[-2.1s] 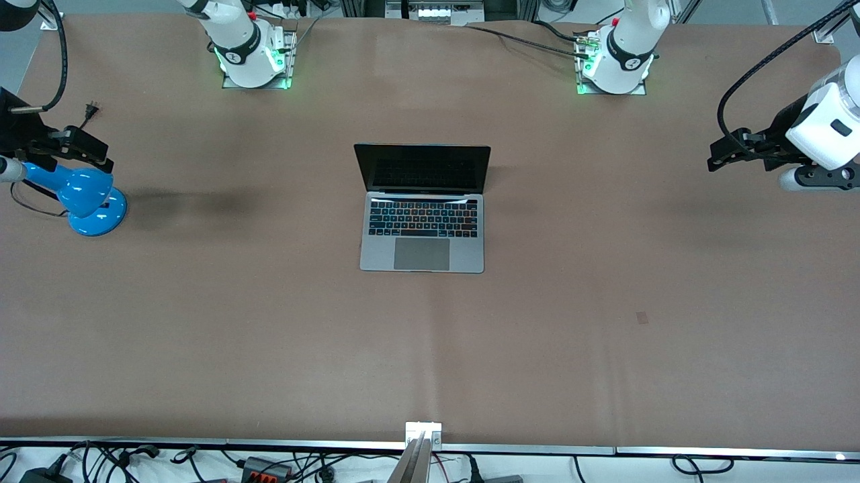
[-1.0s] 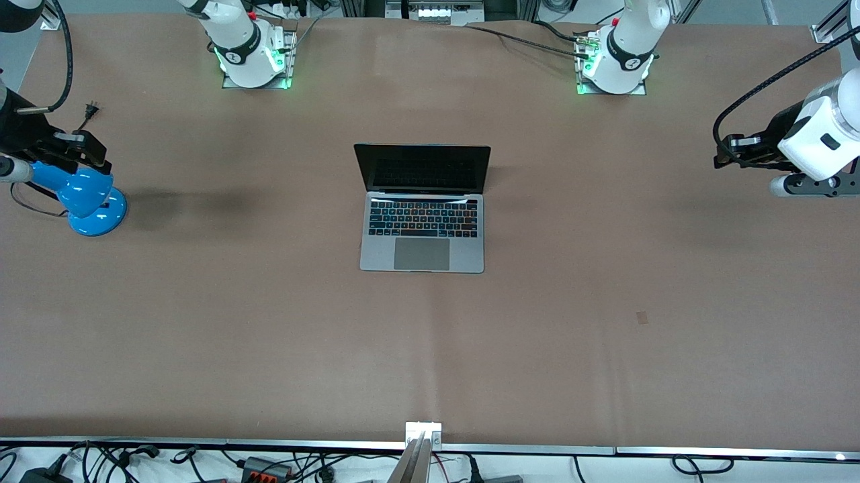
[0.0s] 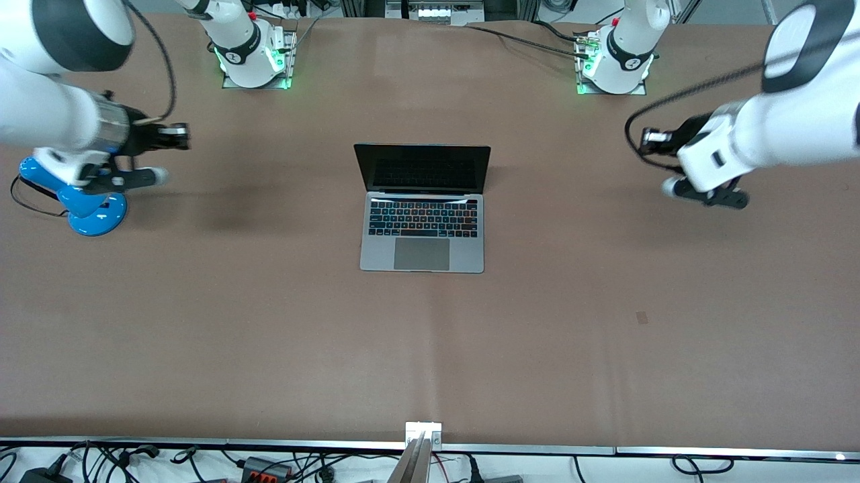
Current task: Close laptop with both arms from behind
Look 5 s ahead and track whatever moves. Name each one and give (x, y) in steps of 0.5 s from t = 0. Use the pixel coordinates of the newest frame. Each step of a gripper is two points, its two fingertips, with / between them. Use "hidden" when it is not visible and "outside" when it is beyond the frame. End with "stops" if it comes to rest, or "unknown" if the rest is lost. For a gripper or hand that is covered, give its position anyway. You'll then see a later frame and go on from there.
silver laptop: (422, 208) (422, 208) (422, 208) (422, 208) (422, 210) (422, 213) (422, 220) (422, 230) stops
robot's left gripper: (642, 148)/(643, 148) (563, 157)/(564, 157) (516, 134)/(516, 134) (494, 121)/(495, 121) (480, 132)/(480, 132) (471, 151)/(471, 151) (473, 168)/(473, 168) (481, 192)/(482, 192) (478, 210)/(478, 210) (475, 220)/(475, 220) (474, 227)/(474, 227)
robot's right gripper: (185, 145)/(185, 145) (279, 129)/(279, 129) (341, 118)/(341, 118) (366, 118)/(366, 118) (368, 130)/(369, 130) (373, 144)/(373, 144) (367, 165)/(367, 165) (368, 194)/(369, 194) (366, 217)/(367, 217) (367, 234)/(367, 234) (371, 245)/(372, 245)

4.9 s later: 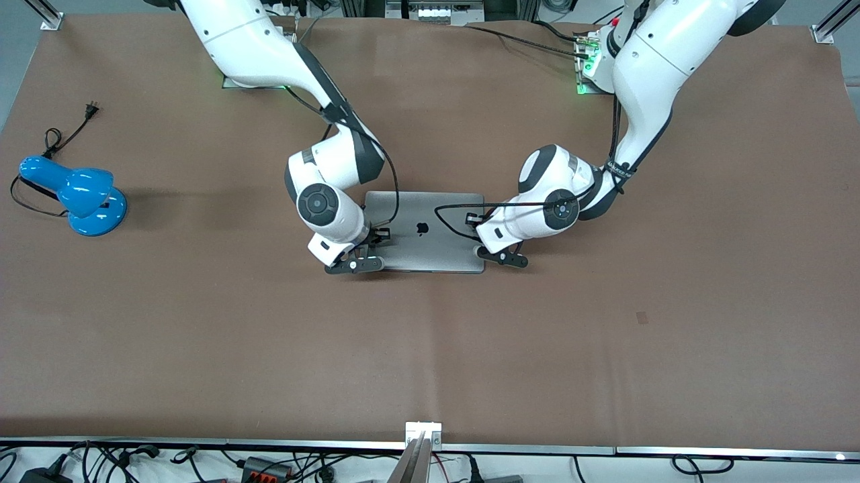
robot's left gripper: (474, 227)/(475, 227) (474, 229)/(475, 230) (495, 218)/(495, 218) (559, 182)/(560, 182) (632, 143)/(633, 143) (659, 153)/(689, 158) (689, 154)/(741, 158) (690, 163)/(743, 165) stops
robot's right gripper: (371, 244)/(371, 244) (372, 246)/(372, 246) (373, 254)/(373, 254) (321, 229)/(322, 229) (252, 222)/(280, 224) (191, 222)/(241, 222) (100, 232)/(151, 236) (48, 224)/(104, 226) (54, 199)/(109, 201) (59, 180)/(113, 182) (64, 183)/(118, 185)

